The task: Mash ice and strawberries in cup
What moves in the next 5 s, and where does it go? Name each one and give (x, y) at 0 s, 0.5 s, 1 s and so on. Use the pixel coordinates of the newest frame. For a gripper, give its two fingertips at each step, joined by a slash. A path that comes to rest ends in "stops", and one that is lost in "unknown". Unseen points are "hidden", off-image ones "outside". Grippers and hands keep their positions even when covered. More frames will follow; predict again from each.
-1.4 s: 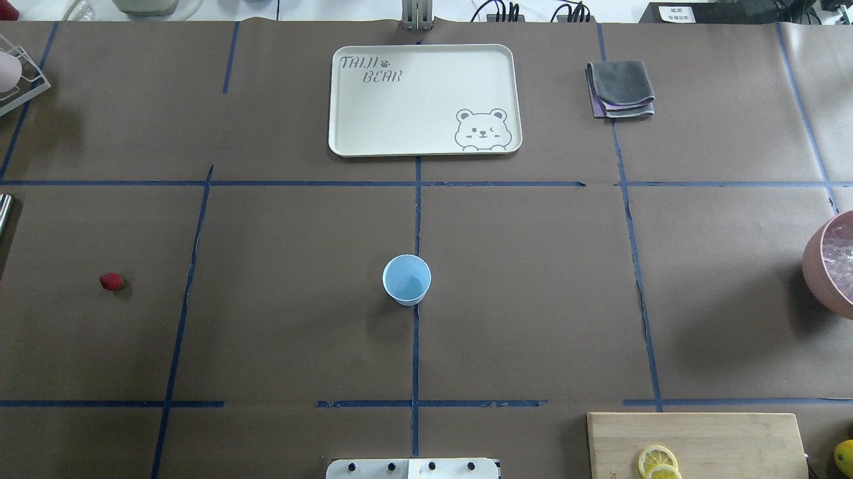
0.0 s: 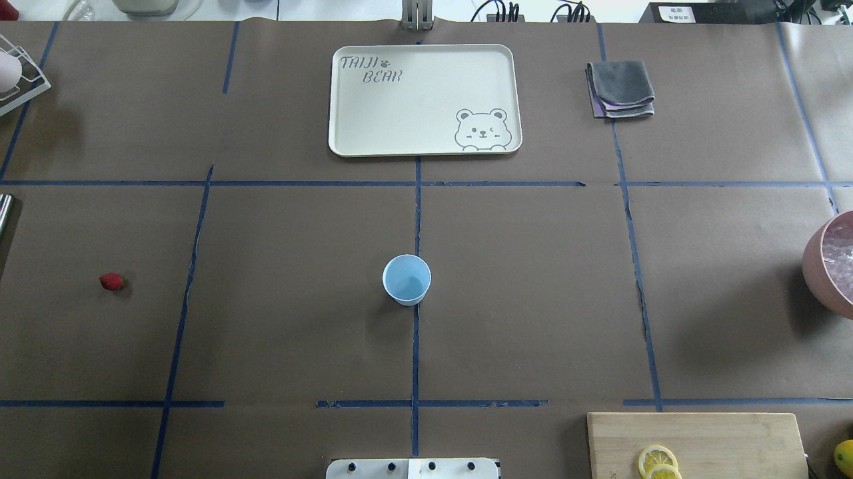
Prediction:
clear ice cube: hidden hidden hidden hidden hidden hidden hidden hidden hidden (574, 269) (467, 275)
robot's right gripper: outside outside outside outside (851, 280)/outside (846, 280)/outside (851, 279)/outside (852, 273)/outside (817, 259)/(832, 261) (627, 254)/(641, 258) (443, 281)/(459, 286)

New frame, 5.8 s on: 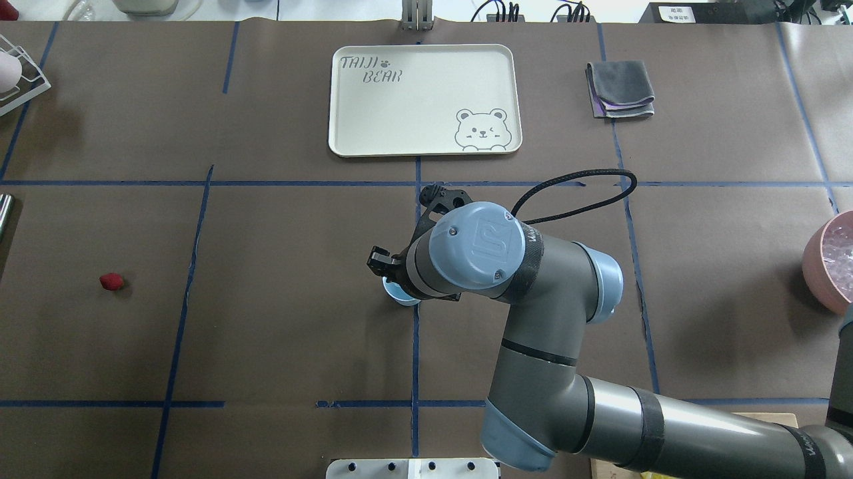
robot's right gripper: (393, 278)/(411, 285) (384, 270)/(421, 285) (526, 214)/(565, 230) (745, 206)/(787, 211) (847, 237)/outside outside outside outside (847, 252)/outside (849, 254)/outside outside

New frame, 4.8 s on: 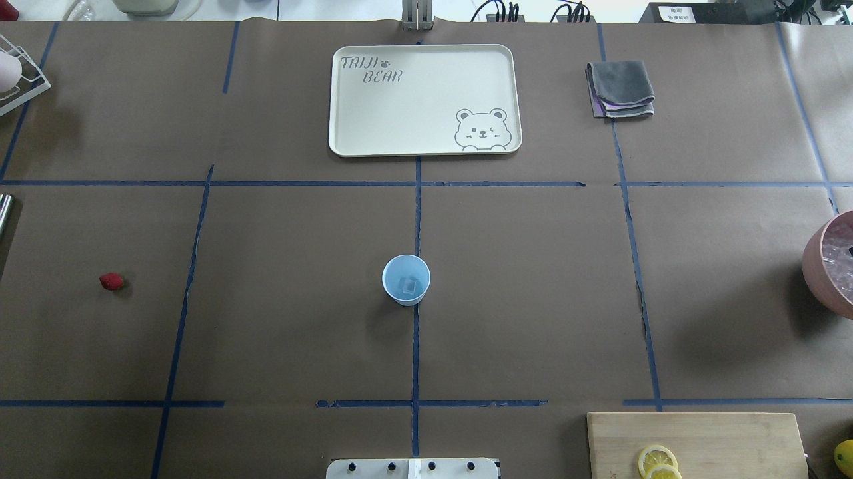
clear ice cube: hidden hidden hidden hidden (699, 164) (536, 205) (430, 238) (417, 258) (405, 279) (400, 289) (400, 289)
robot's right gripper: outside outside (848, 202)/outside (730, 158)/(746, 163) (556, 172)/(573, 181) (453, 206)/(469, 216) (419, 231)/(435, 240) (406, 255)/(423, 264) (395, 257)/(424, 272) (393, 247)/(434, 268) (464, 205)/(512, 229)

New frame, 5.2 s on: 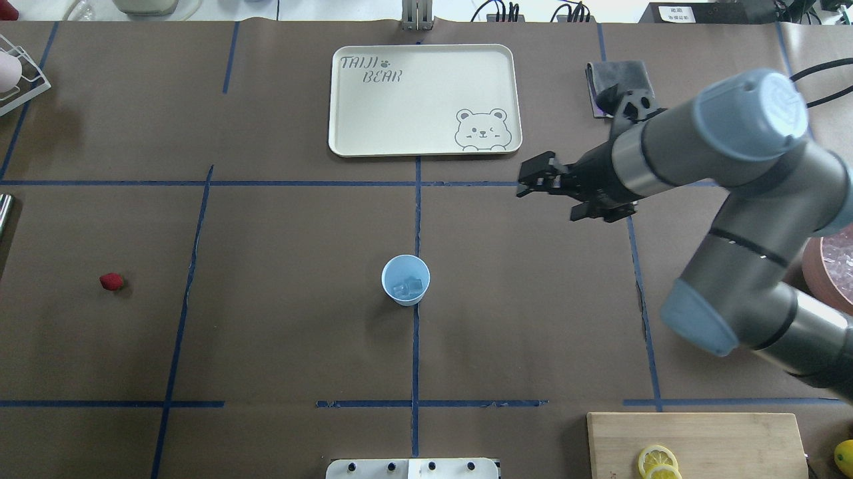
robot's right gripper: (522, 193)/(570, 214) (697, 193)/(744, 201) (823, 225)/outside outside outside outside outside outside outside outside outside

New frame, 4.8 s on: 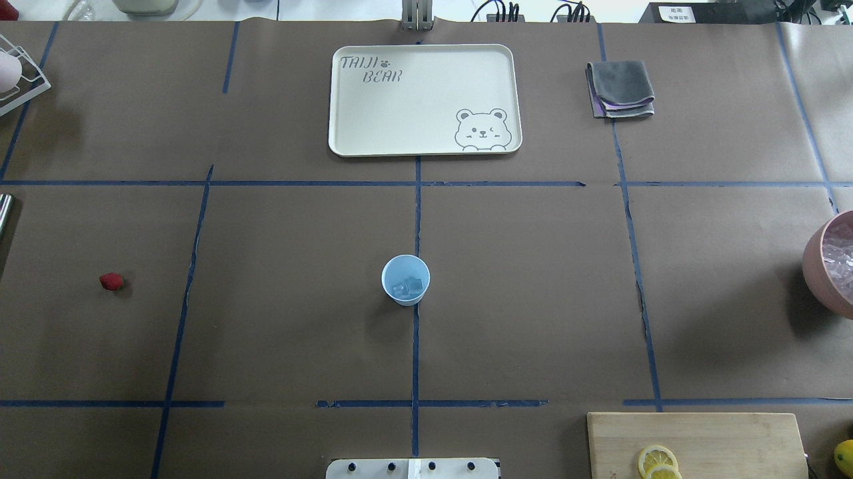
clear ice cube: hidden hidden (729, 204) (541, 225) (436, 247) (416, 264) (403, 277) stops
robot's left gripper: outside outside outside outside outside outside outside outside outside (34, 245)/(82, 247) (88, 270)/(135, 272)
robot's right gripper: outside outside (713, 198)/(725, 206) (495, 217)/(507, 227) (385, 247)/(397, 257) (388, 261)/(399, 271) (399, 268)/(413, 280) (393, 252)/(429, 283) (482, 191)/(525, 230) (575, 163)/(621, 195) (582, 161)/(628, 192)

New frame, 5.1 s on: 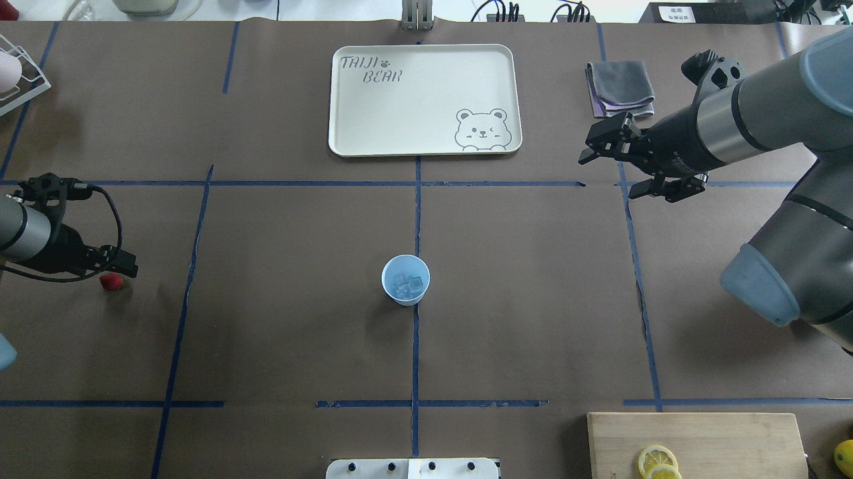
red strawberry: (112, 281) (112, 281) (116, 280) (127, 276) (139, 272) (231, 272) (346, 274) (404, 276) (406, 285) stops
robot's left gripper: (89, 271)/(136, 273) (96, 273)/(140, 275) (102, 274)/(138, 276) (113, 277)/(128, 278) (156, 260)/(171, 259) (300, 238)/(315, 233) (380, 260)/(396, 255) (401, 272)/(417, 267) (388, 266)/(419, 258) (314, 246)/(347, 238) (138, 226)/(171, 229)
robot's right gripper: (582, 161)/(628, 192) (582, 161)/(627, 192) (580, 160)/(626, 191) (579, 159)/(625, 191) (582, 156)/(627, 187) (591, 150)/(637, 181) (591, 148)/(637, 178) (591, 148)/(637, 178) (593, 147)/(639, 178) (640, 132)/(687, 159) (705, 116)/(754, 137)

